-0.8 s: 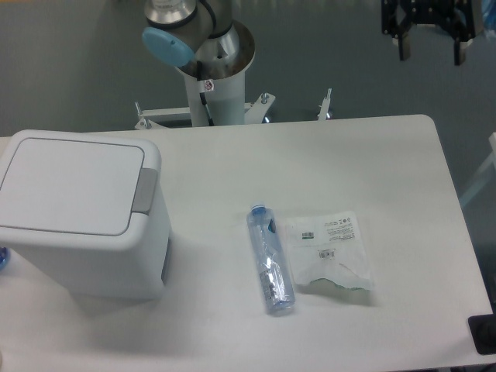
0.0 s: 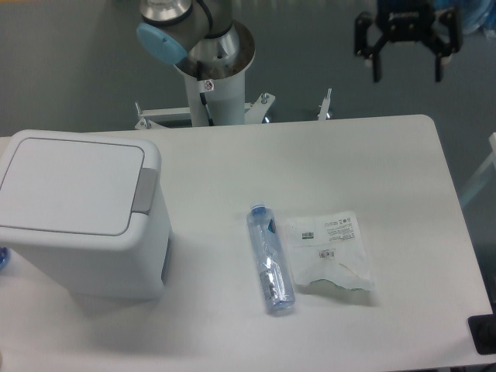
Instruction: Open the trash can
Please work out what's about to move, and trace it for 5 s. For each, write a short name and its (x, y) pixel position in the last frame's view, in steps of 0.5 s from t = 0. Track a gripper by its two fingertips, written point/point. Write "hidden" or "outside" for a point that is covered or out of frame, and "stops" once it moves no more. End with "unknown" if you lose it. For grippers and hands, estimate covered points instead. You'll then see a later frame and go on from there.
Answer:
white trash can lid: (71, 186) (71, 186) (71, 186) (71, 186) (71, 186) (71, 186) (71, 186) (71, 186) (71, 186) (71, 186) (55, 180)
gripper: (438, 78)/(379, 79) (388, 113)/(328, 119) (325, 151)/(267, 157) (260, 179)/(201, 180) (229, 185)/(169, 185) (207, 200)/(148, 198) (204, 201)/(145, 198) stops

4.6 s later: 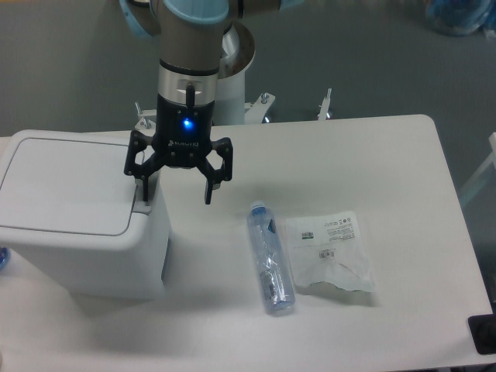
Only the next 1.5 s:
white trash can lid: (71, 186) (51, 178) (32, 169) (12, 161)
gripper: (204, 203)/(146, 201) (204, 204)/(147, 201) (205, 205)/(148, 203) (219, 186)/(157, 184)

